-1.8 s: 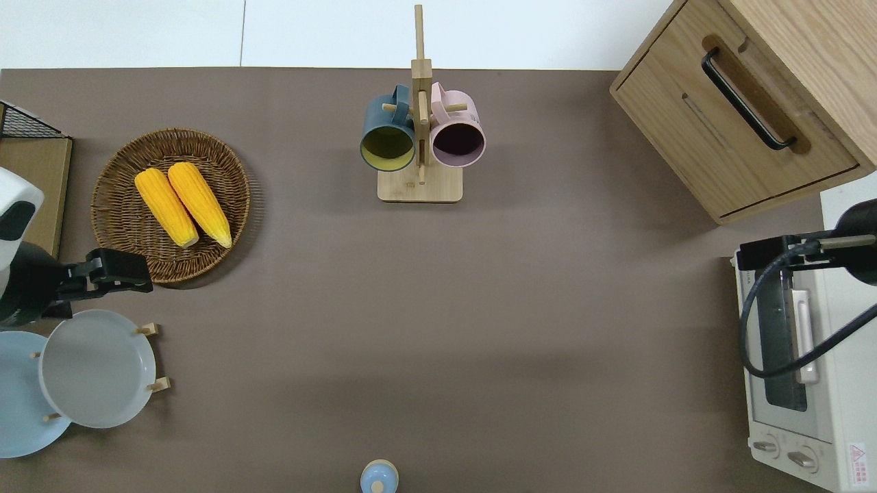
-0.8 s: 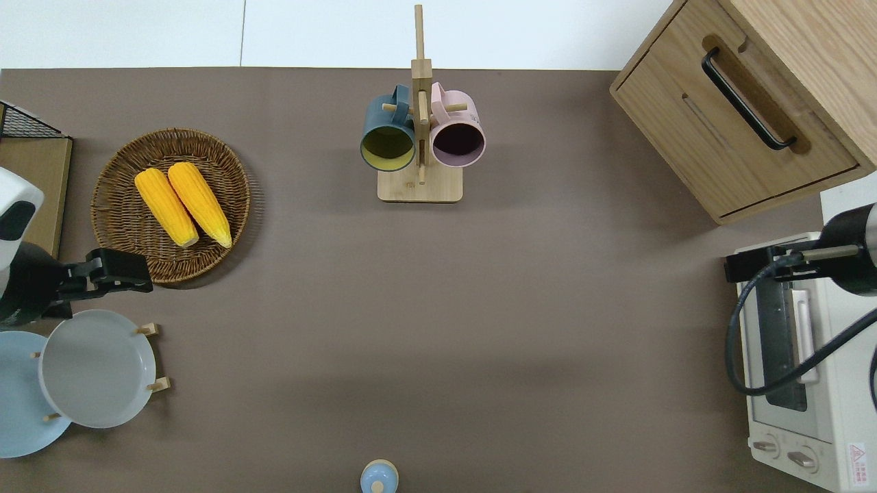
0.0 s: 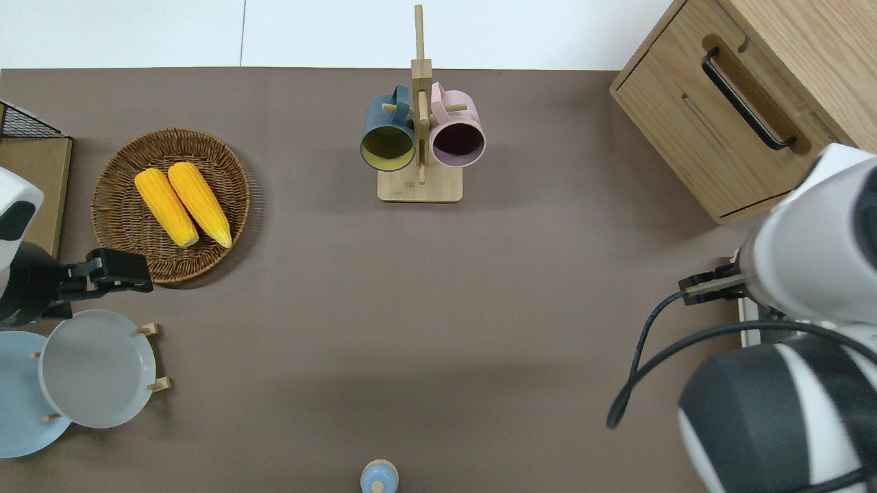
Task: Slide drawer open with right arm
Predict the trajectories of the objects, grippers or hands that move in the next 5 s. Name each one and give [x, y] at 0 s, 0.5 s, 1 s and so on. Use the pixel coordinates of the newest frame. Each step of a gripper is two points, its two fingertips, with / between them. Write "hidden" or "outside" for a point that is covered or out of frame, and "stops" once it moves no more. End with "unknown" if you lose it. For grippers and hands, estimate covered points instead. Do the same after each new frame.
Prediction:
right gripper: [681, 285]/[685, 299] [773, 230]/[775, 244] [752, 209]/[756, 222] [758, 178]/[759, 189] [763, 152]/[763, 163] [768, 138]/[769, 149] [781, 122]/[777, 135] [785, 116]/[777, 133] [780, 114]/[774, 132] [773, 116]/[768, 131] [764, 120]/[763, 132]

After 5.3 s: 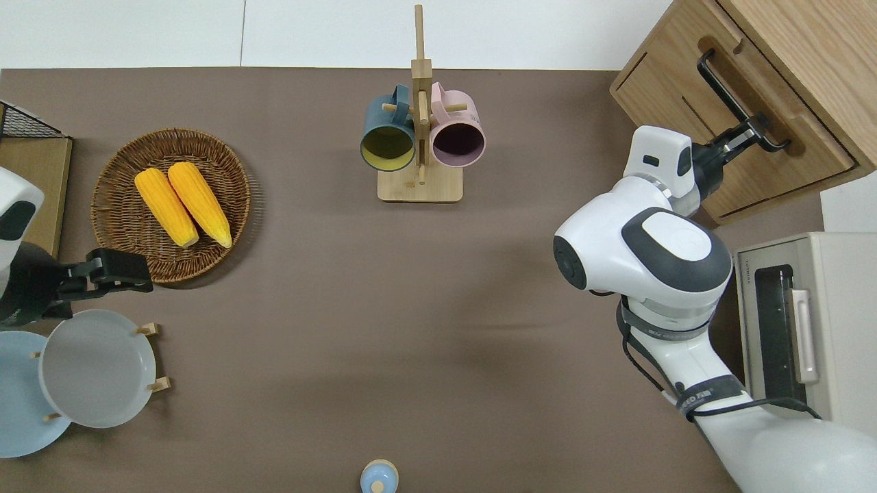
wooden drawer with black handle: [825, 48] [778, 79] [744, 103] [714, 125] [697, 138] [686, 147] stops
small green packet: hidden [749, 125] [715, 148] [687, 168] [671, 180] [660, 189] stops
right gripper: [761, 122]/[759, 134] [711, 156]/[710, 166] [675, 181]/[674, 192] [643, 203]/[643, 214] [628, 217]/[628, 228] [614, 228]/[615, 239] [609, 231]/[610, 242] [606, 233]/[607, 244] [600, 239]/[602, 250] [590, 260]/[592, 269] [604, 284]/[605, 298]

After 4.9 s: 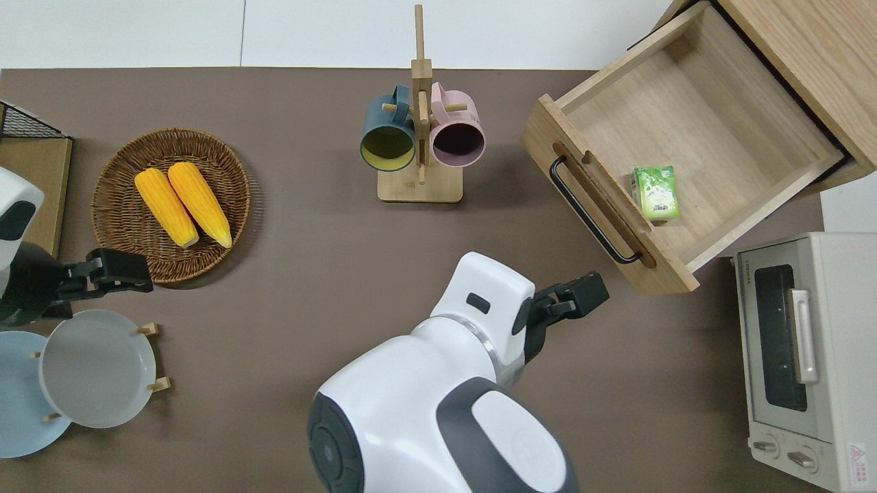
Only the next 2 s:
right gripper: [602, 282]/[603, 296] [615, 295]/[614, 310] [613, 290]/[615, 303] [683, 266]/[683, 281] [715, 255]/[715, 270]

